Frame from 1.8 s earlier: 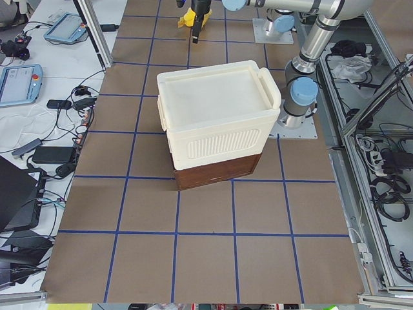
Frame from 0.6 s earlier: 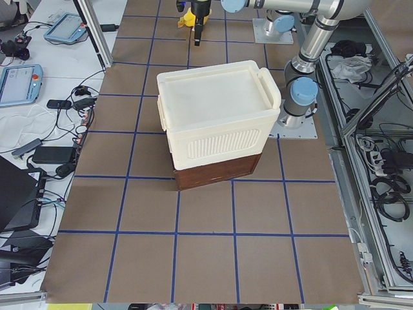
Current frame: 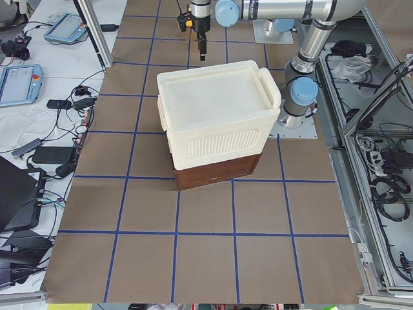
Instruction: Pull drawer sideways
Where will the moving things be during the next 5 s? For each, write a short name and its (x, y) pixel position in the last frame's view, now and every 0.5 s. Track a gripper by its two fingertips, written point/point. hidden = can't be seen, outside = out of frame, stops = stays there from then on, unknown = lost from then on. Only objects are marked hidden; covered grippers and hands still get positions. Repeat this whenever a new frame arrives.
black robot gripper: (203, 60)/(203, 56) (206, 71)/(206, 67) (209, 83)/(208, 78) (204, 88)/(203, 83) (197, 92)/(196, 87) (195, 98)/(194, 93) (194, 104)/(194, 99) (195, 106)/(194, 101) stops

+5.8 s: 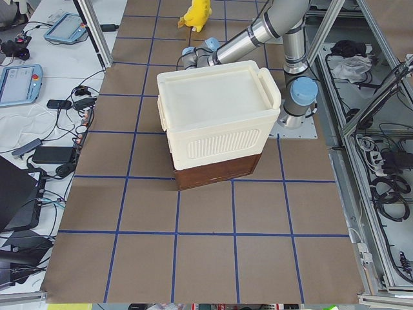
black robot gripper: (196, 108)/(195, 105) (196, 108)/(195, 105) (196, 108)/(195, 105) (196, 108)/(195, 105) (196, 108)/(195, 104) (196, 108)/(195, 104) (195, 106)/(195, 102) (195, 103)/(194, 99) (194, 100)/(193, 96) (194, 98)/(193, 94) (193, 96)/(193, 92)

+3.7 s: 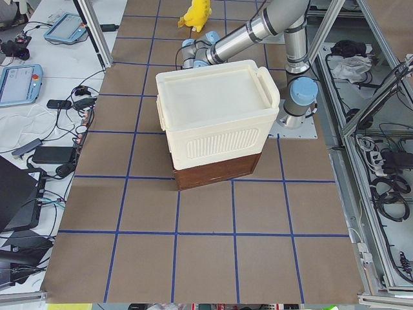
black robot gripper: (194, 101)/(194, 98) (194, 99)/(193, 95) (193, 97)/(193, 93) (193, 94)/(192, 91) (192, 92)/(192, 88) (192, 91)/(192, 87) (192, 90)/(192, 87) (193, 90)/(192, 86) (194, 90)/(193, 86) (194, 90)/(194, 86) (191, 84)/(191, 80)

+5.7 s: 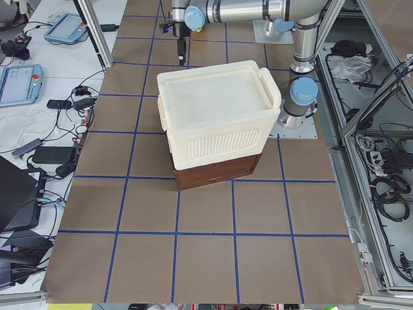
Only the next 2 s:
black robot gripper: (181, 65)/(181, 61) (189, 48)/(189, 43) (191, 42)/(191, 38) (190, 44)/(190, 40) (188, 46)/(189, 42)

